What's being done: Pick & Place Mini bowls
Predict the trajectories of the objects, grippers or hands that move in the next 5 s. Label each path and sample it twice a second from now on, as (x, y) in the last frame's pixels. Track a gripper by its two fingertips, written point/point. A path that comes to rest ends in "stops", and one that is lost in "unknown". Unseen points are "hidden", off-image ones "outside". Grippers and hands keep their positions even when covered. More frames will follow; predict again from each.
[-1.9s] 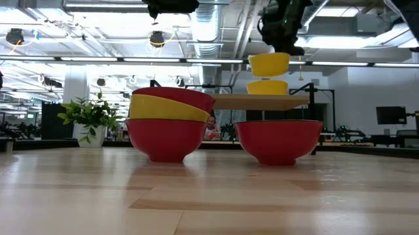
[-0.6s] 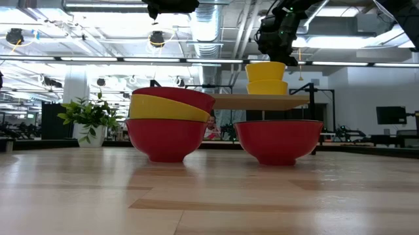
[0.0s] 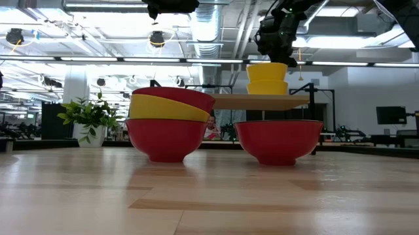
yellow bowl: (266, 74) (267, 80) (267, 83) (268, 86) stops
robot's right gripper: (272, 78)/(272, 78) (272, 84)/(272, 84) (271, 83)/(272, 84) (271, 83)/(273, 85) (272, 81)/(273, 82) (278, 67)/(279, 68) (269, 64)/(269, 64) (285, 59)/(285, 59) (290, 73)/(290, 73) (286, 81)/(286, 81) (287, 84)/(287, 84)

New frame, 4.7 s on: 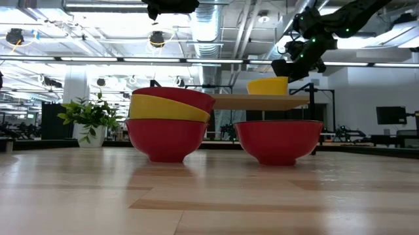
robot's left gripper: (196, 10)/(198, 5) (196, 10)/(198, 5) (196, 10)/(198, 5) (196, 8)/(198, 4) (196, 7)/(196, 1) (173, 5)/outside (153, 6)/outside (148, 11)/(144, 4) (129, 16)/(123, 6) outside (95, 22)/(87, 11)
robot's right gripper: (287, 82)/(287, 82) (289, 86)/(289, 86) (286, 73)/(286, 73) (278, 33)/(278, 33) (271, 11)/(271, 11) (284, 11)/(284, 11) (291, 26)/(291, 26) (268, 41)/(268, 41) (232, 40)/(232, 40) (216, 47)/(216, 47) (216, 50)/(216, 50)

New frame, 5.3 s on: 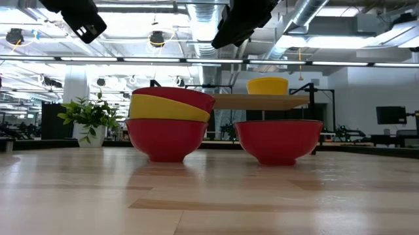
yellow bowl: (168, 118) (168, 118) (168, 118) (168, 118) (168, 118) (168, 118) (169, 118) (172, 118) (175, 115) stops
robot's right gripper: (215, 45)/(215, 46) (211, 54)/(207, 60) (209, 67)/(203, 70) (208, 92)/(201, 90) (212, 105)/(204, 102) (210, 103)/(202, 101) (209, 103)/(203, 101) (209, 115)/(203, 112) (205, 112)/(204, 112) (200, 102)/(199, 102) (204, 98)/(203, 98)

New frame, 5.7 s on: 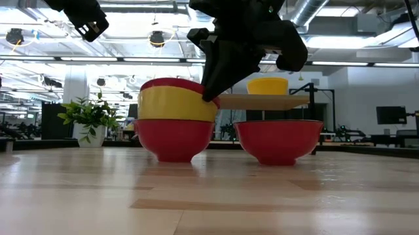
red bowl: (179, 103) (184, 104) (186, 104) (186, 104) (186, 104) (186, 104) (182, 101) (182, 91) (188, 84) (198, 85) (211, 86)
robot's right gripper: (205, 99)/(203, 98) (210, 99)/(206, 98) (214, 101)/(209, 100) (214, 100)/(210, 99) (215, 93)/(211, 93) (212, 94)/(212, 94) (204, 89)/(204, 89) (206, 79)/(206, 79) (207, 65)/(207, 65) (217, 64)/(217, 64) (224, 64)/(224, 64)

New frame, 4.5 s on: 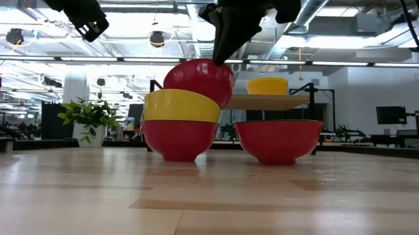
red bowl: (198, 85) (211, 86) (223, 106) (233, 125) (238, 133) (240, 137) (241, 141) stops
robot's left gripper: (104, 18)/(96, 7) (104, 18)/(96, 7) (104, 18)/(96, 7) (104, 18)/(96, 7) (104, 18)/(96, 7) (104, 18)/(96, 7) (104, 18)/(96, 7) (128, 30)/(121, 21) (151, 52)/(144, 47) (153, 80)/(144, 79) (152, 93)/(142, 92)
robot's right gripper: (217, 64)/(217, 64) (224, 64)/(224, 64) (230, 83)/(230, 83) (235, 104)/(235, 104) (243, 113)/(243, 113) (246, 115)/(244, 114) (248, 114)/(245, 114) (245, 71)/(244, 72) (263, 16)/(261, 20) outside/(280, 3) outside/(284, 2)

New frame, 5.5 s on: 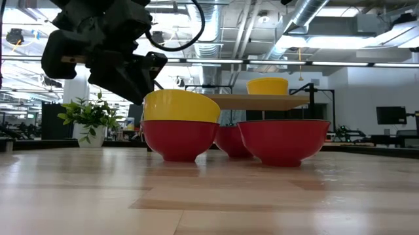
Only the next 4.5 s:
yellow bowl: (181, 114) (182, 101) (183, 87) (182, 71) (174, 48) (169, 52) (166, 48) (165, 54) (164, 62) (164, 71)
robot's left gripper: (151, 102)/(140, 103) (151, 101)/(142, 102) (148, 100)/(147, 100) (156, 60)/(156, 60) (154, 43)/(154, 43) (143, 37)/(143, 37) (137, 45)/(137, 45) (132, 54)/(132, 54) (132, 62)/(131, 62) (128, 61)/(128, 61)
robot's right gripper: outside/(283, 3) outside/(283, 3) outside/(283, 3) outside outside outside/(241, 1) (206, 21)/(207, 23) (198, 37)/(200, 40) (193, 45)/(196, 50) (189, 68)/(193, 73)

